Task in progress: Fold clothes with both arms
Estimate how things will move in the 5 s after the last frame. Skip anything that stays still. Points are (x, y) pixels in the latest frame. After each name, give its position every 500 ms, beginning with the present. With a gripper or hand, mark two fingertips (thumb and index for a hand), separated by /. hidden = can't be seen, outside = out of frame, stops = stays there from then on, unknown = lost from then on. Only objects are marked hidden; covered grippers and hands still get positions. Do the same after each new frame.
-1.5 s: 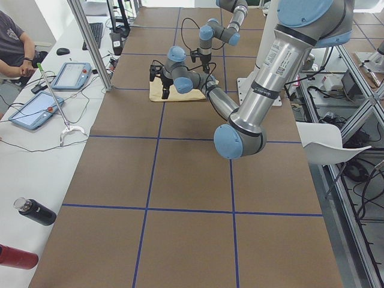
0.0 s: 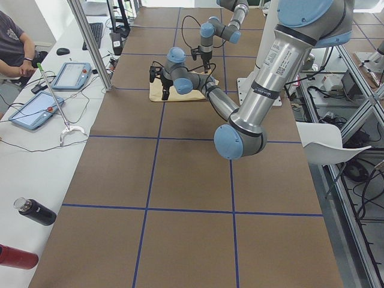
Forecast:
robot's left gripper: (163, 100)/(164, 87) (163, 100)/(164, 87) (163, 100)/(164, 87) (163, 100)/(164, 88) (172, 97)/(171, 84) (193, 95)/(189, 82) (205, 98)/(201, 86) (209, 99)/(205, 89) (210, 97)/(206, 87) (211, 97)/(208, 87) (212, 96)/(209, 88)
robot's right gripper: (207, 72)/(207, 72) (208, 71)/(208, 71) (207, 72)/(206, 68) (198, 69)/(196, 61) (194, 68)/(193, 62) (192, 66)/(194, 63) stops

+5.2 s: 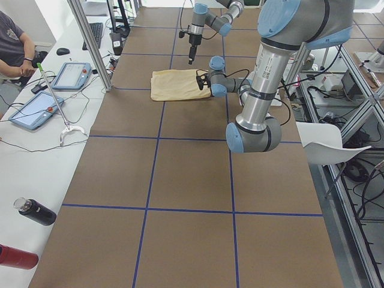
robot's right gripper: (190, 65)/(192, 61) (191, 65)/(193, 62) (198, 72)/(203, 68) (203, 75)/(209, 71) (207, 77)/(213, 72) (209, 79)/(215, 73) (208, 81)/(215, 75) (207, 82)/(214, 75) (207, 81)/(213, 75) (208, 81)/(211, 78) (209, 80)/(210, 79)

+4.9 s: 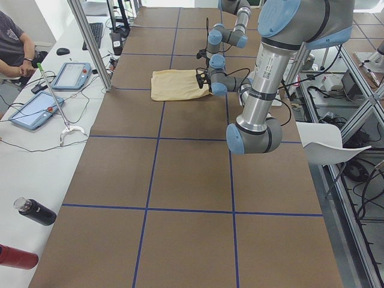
pale yellow shirt: (182, 85) (183, 84) (184, 84) (192, 85) (195, 86) (189, 86) (184, 86) (183, 86) stops
robot's left gripper: (210, 91)/(210, 90) (210, 91)/(210, 90) (212, 88)/(212, 87) (221, 85)/(221, 85) (223, 86)/(223, 85) (209, 82)/(209, 82) (188, 80)/(188, 79) (178, 90)/(177, 90) (177, 89)/(177, 89) (176, 89)/(176, 89) (174, 94)/(172, 86)
robot's right gripper: (208, 80)/(210, 79) (209, 79)/(210, 79) (211, 78)/(211, 78) (218, 79)/(218, 79) (223, 79)/(223, 79) (209, 73)/(209, 73) (194, 73)/(195, 72) (181, 75)/(182, 75) (176, 77)/(176, 76) (175, 77)/(176, 76) (171, 75)/(175, 73)

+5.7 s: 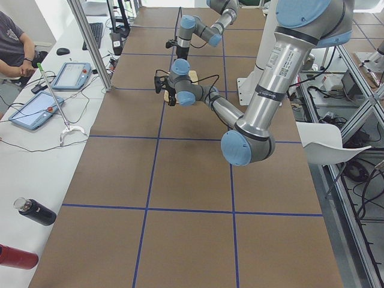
robot's left gripper: (169, 104)/(168, 91) (167, 114)/(166, 100) stops
robot's right gripper: (175, 75)/(181, 70) (189, 85)/(190, 78) (188, 90)/(187, 82) (177, 90)/(178, 82) (163, 87)/(164, 79) (161, 85)/(163, 77) (172, 87)/(173, 79) (178, 88)/(179, 79) (177, 88)/(178, 80) (170, 89)/(172, 80) (166, 87)/(167, 78)

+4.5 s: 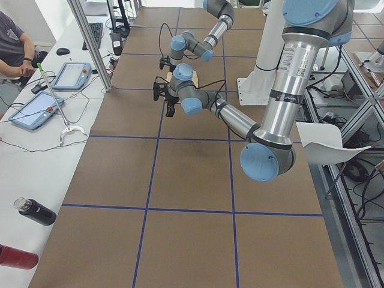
robot's left gripper: (167, 117)/(167, 102) (167, 117)/(167, 103) (167, 117)/(167, 102) (167, 117)/(167, 102) (167, 116)/(167, 102) (167, 116)/(167, 102) (168, 115)/(167, 101) (164, 122)/(165, 107) (145, 146)/(148, 131) (131, 166)/(138, 151) (129, 188)/(136, 171)
robot's right gripper: (170, 89)/(172, 80) (166, 87)/(167, 78) (167, 85)/(168, 77) (172, 83)/(173, 76) (169, 81)/(170, 74) (166, 80)/(167, 72) (160, 72)/(162, 64) (160, 53)/(162, 47) (165, 36)/(166, 31) (171, 27)/(171, 22) (174, 29)/(174, 23)

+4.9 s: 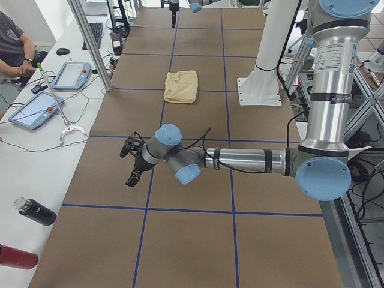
hand on the left: (29, 68)/(32, 72) (29, 68)/(32, 72) (29, 68)/(32, 72) (29, 68)/(32, 72) (29, 68)/(32, 72) (29, 68)/(32, 72) (29, 68)/(32, 72) (34, 68)/(37, 72) (39, 68)/(42, 71) (41, 68)/(44, 71) (42, 68)/(45, 71)
hand on the right: (20, 70)/(23, 76) (20, 70)/(23, 76) (20, 70)/(23, 76) (20, 70)/(23, 76) (20, 70)/(23, 76) (20, 70)/(23, 76) (20, 70)/(23, 76) (29, 68)/(31, 73) (37, 66)/(40, 71) (41, 65)/(44, 70) (44, 65)/(47, 69)
robot's left gripper: (128, 184)/(135, 167) (137, 202)/(147, 185) (154, 190)/(165, 174) (172, 194)/(178, 174) (174, 207)/(181, 186) (172, 211)/(179, 191) (170, 212)/(178, 191) (170, 210)/(176, 189) (171, 209)/(174, 187) stops
robot's right gripper: (174, 29)/(174, 23) (176, 29)/(176, 22) (177, 24)/(177, 18) (183, 17)/(183, 11) (190, 13)/(191, 8) (192, 11)/(193, 6) (190, 5)/outside (191, 4)/outside stops

